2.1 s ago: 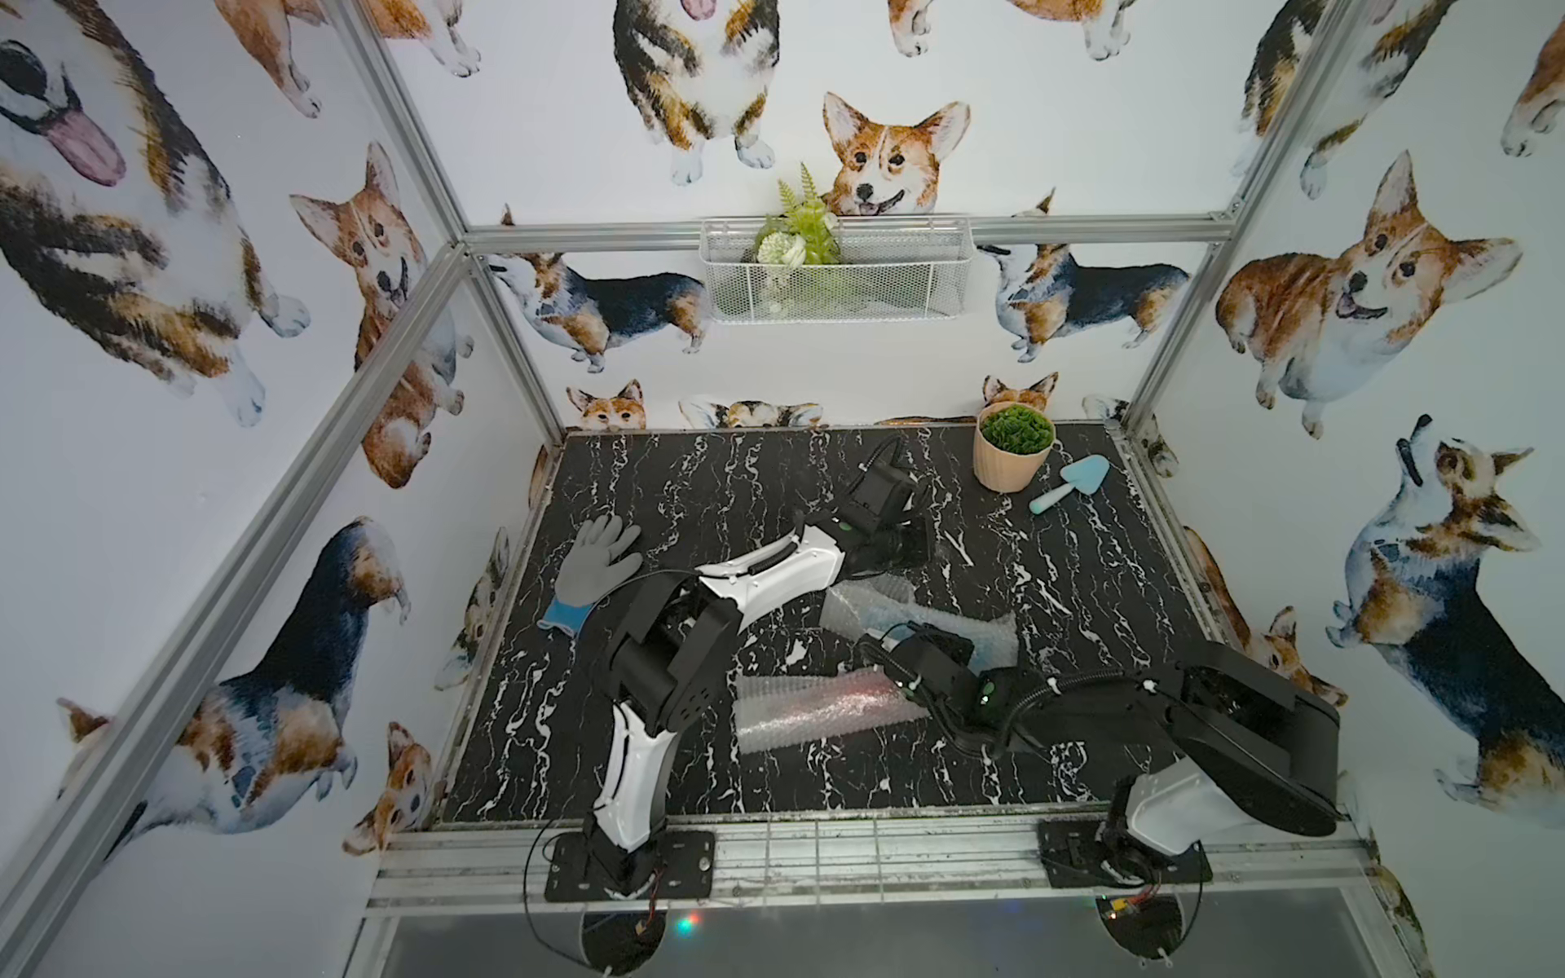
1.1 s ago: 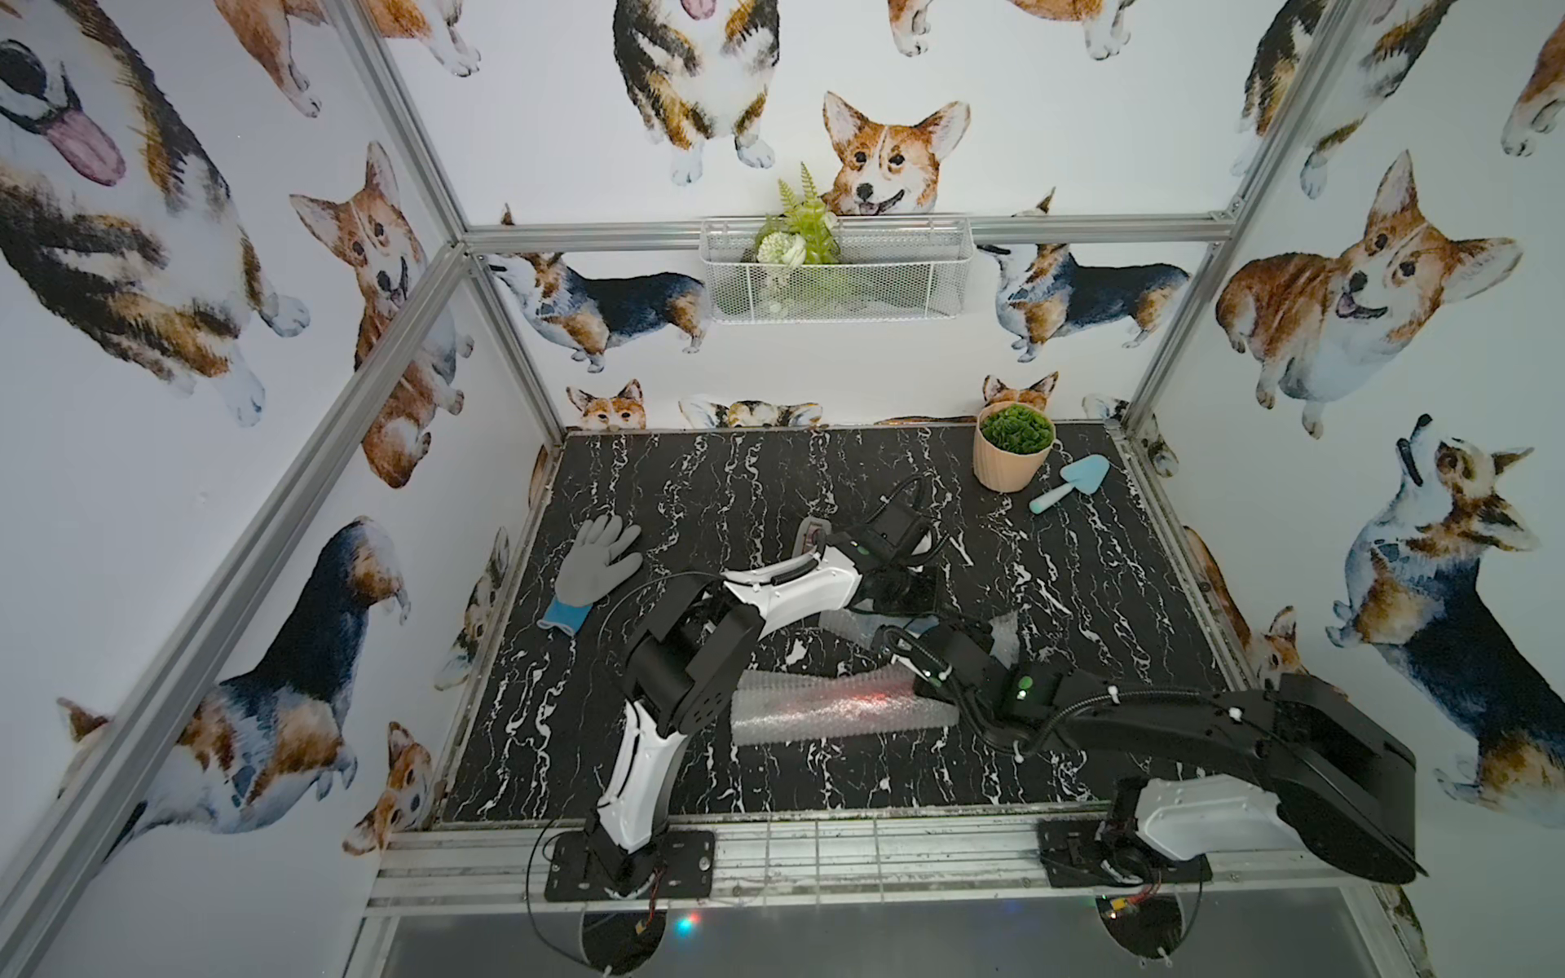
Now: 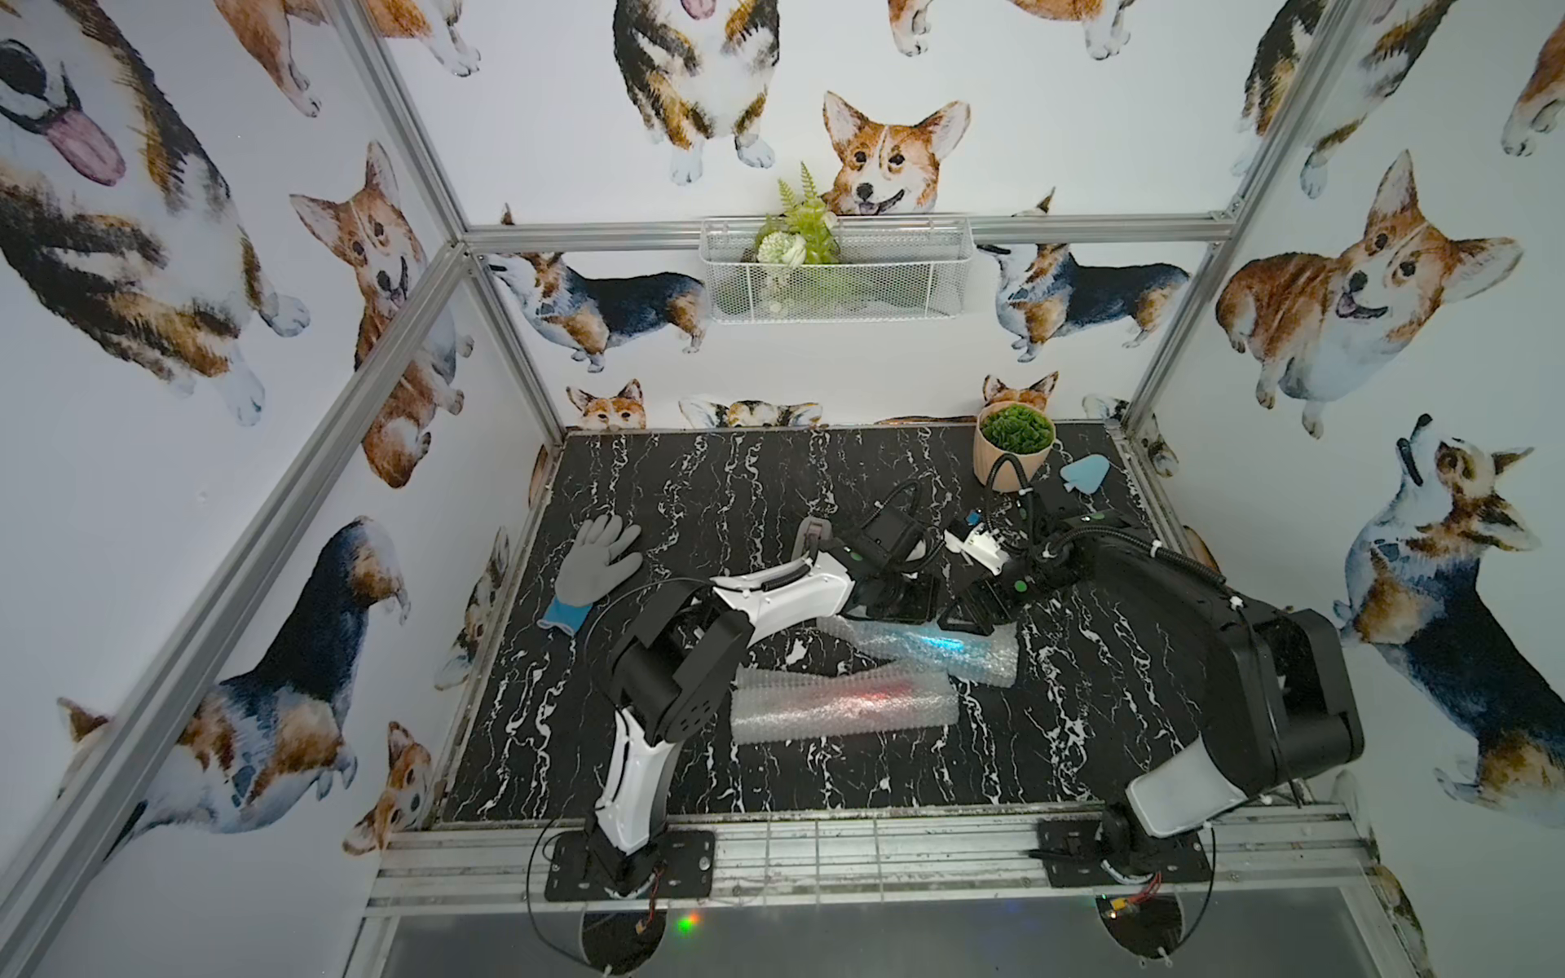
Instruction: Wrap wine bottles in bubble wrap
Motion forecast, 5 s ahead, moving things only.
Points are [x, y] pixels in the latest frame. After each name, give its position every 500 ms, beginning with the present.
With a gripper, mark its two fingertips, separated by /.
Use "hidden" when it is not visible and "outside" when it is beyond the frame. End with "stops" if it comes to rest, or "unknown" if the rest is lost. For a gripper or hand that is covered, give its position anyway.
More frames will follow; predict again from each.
left gripper: [910, 621]/[929, 616] [905, 619]/[924, 614] [890, 620]/[909, 614] [879, 624]/[899, 616] [885, 637]/[905, 625] [883, 646]/[905, 634] [883, 655]/[905, 643] stops
right gripper: [942, 626]/[963, 626] [942, 670]/[961, 663] [940, 678]/[957, 668] [938, 686]/[953, 673] [934, 689]/[949, 677] [934, 689]/[949, 677] [932, 689]/[947, 677] [930, 689]/[944, 677] [929, 689]/[944, 677] [943, 681]/[956, 667] [948, 654]/[968, 655]

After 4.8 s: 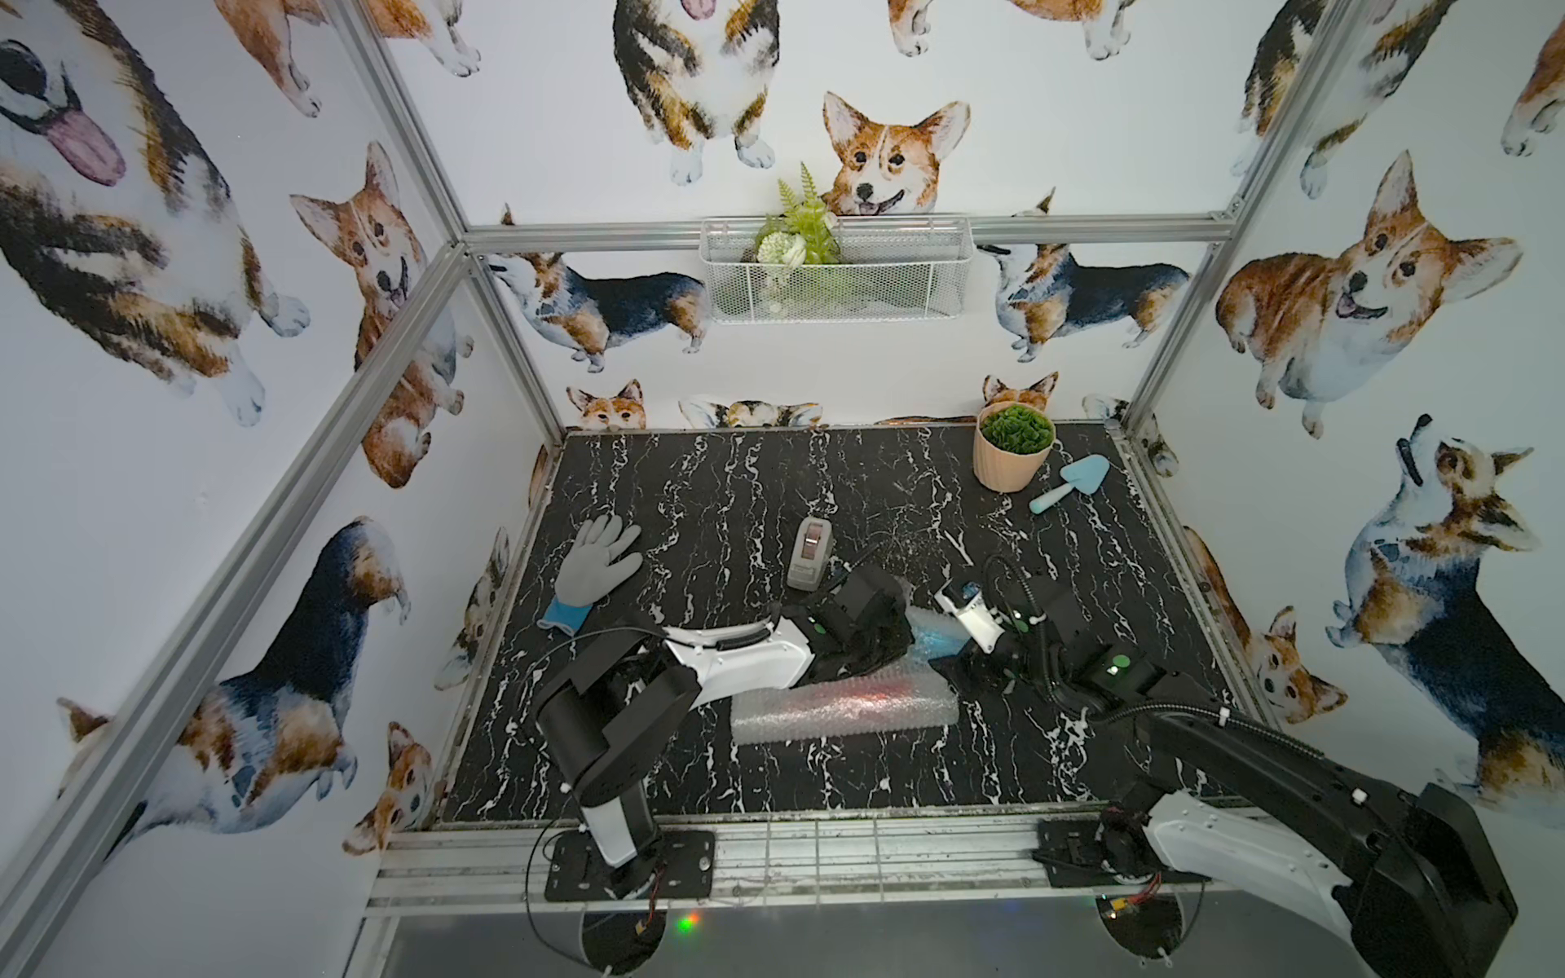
left gripper: [890, 660]/[910, 645] [893, 658]/[912, 643] [893, 658]/[912, 643] [890, 658]/[910, 643] [888, 658]/[908, 643] [883, 659]/[902, 644] [881, 659]/[899, 644] [884, 655]/[902, 641] [887, 652]/[906, 637] [855, 630]/[875, 618] [800, 597]/[821, 588]
right gripper: [956, 672]/[968, 658] [936, 626]/[968, 650] [929, 636]/[961, 655] [923, 634]/[951, 651] [924, 631]/[949, 648] [924, 629]/[949, 647] [925, 628]/[949, 645] [926, 627]/[949, 643] [926, 626]/[949, 641] [949, 619]/[968, 626] [985, 606]/[1000, 603]

